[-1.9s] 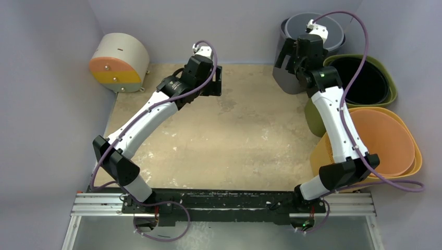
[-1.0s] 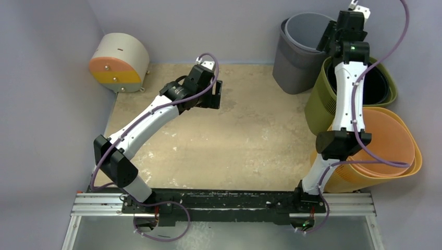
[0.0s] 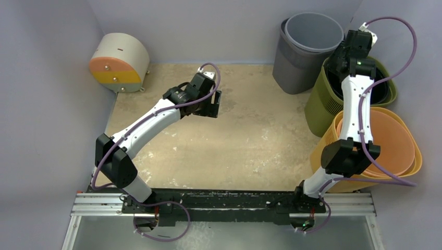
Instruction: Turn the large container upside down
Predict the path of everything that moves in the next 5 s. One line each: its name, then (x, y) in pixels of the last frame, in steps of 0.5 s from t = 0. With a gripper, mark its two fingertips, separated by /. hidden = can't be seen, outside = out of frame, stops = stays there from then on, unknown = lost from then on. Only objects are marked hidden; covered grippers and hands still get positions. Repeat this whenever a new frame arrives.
black round bin: (349, 93) (349, 93) (349, 93) (357, 88) (378, 67) (346, 35) (285, 26) (203, 59) (150, 97) (150, 112) (171, 99)
robot's left gripper: (198, 110)/(215, 113) (196, 110)/(214, 114) (195, 111)/(213, 115) (195, 111)/(212, 115) (195, 112)/(212, 116) (182, 84)/(203, 85) (128, 55)/(150, 45) (108, 43)/(129, 29) (121, 33)/(143, 20) (138, 31)/(162, 20) (140, 31)/(164, 21)
robot's right gripper: (330, 65)/(340, 71) (326, 64)/(335, 70) (329, 66)/(331, 67) (336, 64)/(338, 65) (359, 38)/(361, 39) outside (257, 6)/(258, 5) (190, 47)/(191, 47) (169, 71)/(169, 71) (172, 84)/(171, 85) (205, 90)/(205, 91)

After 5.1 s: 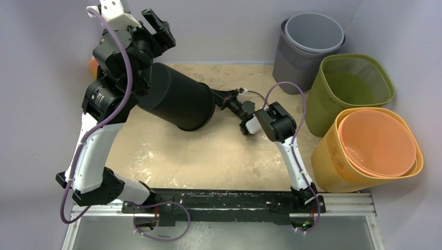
black round bin: (174, 96) (189, 94) (193, 96) (193, 97) (184, 96) (168, 98) (152, 102) (140, 105) (139, 105) (127, 99) (121, 96)
robot's left gripper: (142, 32)/(166, 23) (152, 40)/(176, 33) (156, 49)/(180, 42) (165, 64)/(188, 60) (166, 65)/(189, 61) (157, 61)/(181, 57) (168, 95)/(188, 92) (155, 124)/(173, 117) (153, 125)/(167, 114) (138, 121)/(149, 109) (131, 123)/(143, 111)
robot's right gripper: (210, 90)/(210, 91) (220, 93)/(220, 97) (218, 87)/(225, 96) (233, 98)/(250, 99) (211, 105)/(228, 101) (181, 109)/(195, 104) (212, 102)/(227, 102) (220, 116)/(236, 113) (226, 109)/(242, 105) stops

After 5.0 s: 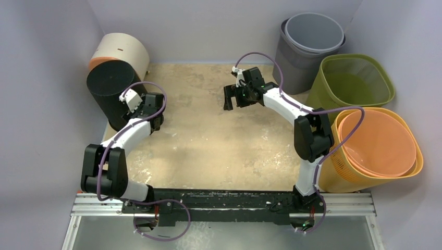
olive green basket: (347, 94) (347, 94) (347, 94) (347, 94) (347, 94) (347, 96) (344, 96) (324, 85) (291, 78) (243, 84) (196, 92)
robot's left gripper: (131, 123)/(143, 111) (131, 119)/(143, 107) (150, 111)/(167, 102) (170, 104)/(187, 99) (176, 108)/(193, 105) (178, 110)/(194, 107) (174, 112)/(191, 109) (171, 109)/(189, 106) (162, 88)/(180, 82) (142, 70)/(161, 61) (133, 67)/(152, 57)
robot's right gripper: (225, 109)/(241, 104) (224, 107)/(240, 103) (233, 98)/(250, 94) (269, 52)/(292, 52) (305, 69)/(327, 73) (315, 75)/(327, 77) (319, 77)/(319, 77) (320, 49)/(320, 49) (286, 49)/(287, 49) (227, 61)/(227, 61) (215, 68)/(215, 69)

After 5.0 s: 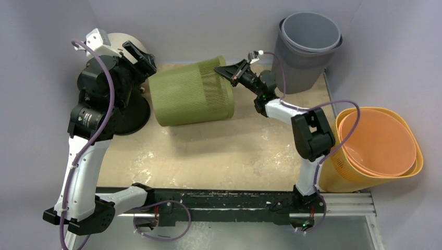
olive green basket: (193, 93) (188, 89) (216, 83) (222, 87) (227, 90) (227, 90) (224, 90) (202, 88) (182, 86) (180, 79) (173, 71)
robot's left gripper: (132, 67)/(151, 56) (139, 64)/(157, 54) (141, 65)/(160, 56) (149, 77)/(168, 68) (152, 80)/(170, 72) (158, 78)/(177, 71) (164, 71)/(183, 65) (165, 63)/(184, 58) (173, 77)/(191, 74) (169, 72)/(188, 68) (156, 57)/(175, 53)
robot's right gripper: (215, 69)/(215, 69) (221, 75)/(220, 75) (248, 86)/(245, 90) (250, 86)/(249, 91) (249, 95)/(252, 100) (261, 86)/(275, 93) (262, 110)/(281, 113) (227, 97)/(244, 96) (214, 90)/(230, 90) (225, 87)/(242, 87) (229, 97)/(246, 95)

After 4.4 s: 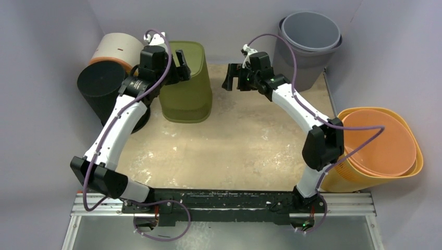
olive green basket: (182, 81) (174, 73) (167, 65) stops
light grey round bin: (307, 46) (307, 46) (307, 46) (307, 46) (307, 46) (307, 46) (307, 48) (309, 52) (312, 57) (312, 65) (312, 65)
dark grey slotted basket: (305, 54) (305, 54) (305, 54) (305, 54) (305, 54) (305, 54) (306, 55) (308, 59) (309, 64) (309, 71) (309, 72)
robot's left gripper: (170, 75)/(189, 71) (159, 60)/(179, 55) (146, 54)/(166, 49) (159, 52)/(179, 49) (170, 52)/(189, 48) (175, 65)/(193, 61) (175, 66)/(193, 63) (175, 68)/(193, 65) (175, 70)/(192, 66) stops
robot's right gripper: (223, 86)/(241, 86) (228, 97)/(245, 95) (237, 98)/(256, 97) (247, 71)/(267, 68) (284, 39)/(306, 41) (281, 37)/(297, 39) (279, 34)/(293, 36) (286, 35)/(288, 35) (292, 40)/(293, 40) (291, 48)/(295, 49) (285, 54)/(294, 55)

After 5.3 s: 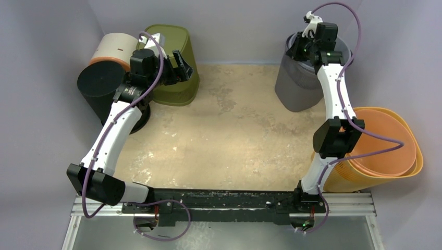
light grey round bin: (312, 64) (313, 64) (310, 66) (309, 66) (309, 66) (311, 61) (311, 44) (305, 30) (274, 28) (225, 63) (195, 115)
dark grey slotted basket: (310, 71) (311, 70) (308, 72) (307, 73) (307, 73) (310, 68) (303, 67) (298, 68) stops
robot's left gripper: (175, 73)/(193, 69) (175, 73)/(193, 70) (176, 75)/(193, 71) (175, 75)/(193, 72) (175, 75)/(193, 72) (174, 76)/(192, 72) (173, 76)/(191, 72) (168, 67)/(187, 62) (148, 53)/(168, 44) (107, 32)/(129, 17) (115, 34)/(136, 20)
robot's right gripper: (288, 53)/(289, 53) (290, 48)/(292, 48) (283, 46)/(290, 47) (284, 38)/(291, 40) (282, 43)/(288, 45) (286, 43)/(286, 43) (294, 29)/(294, 29) outside outside (225, 46)/(225, 46) (206, 87)/(206, 87)

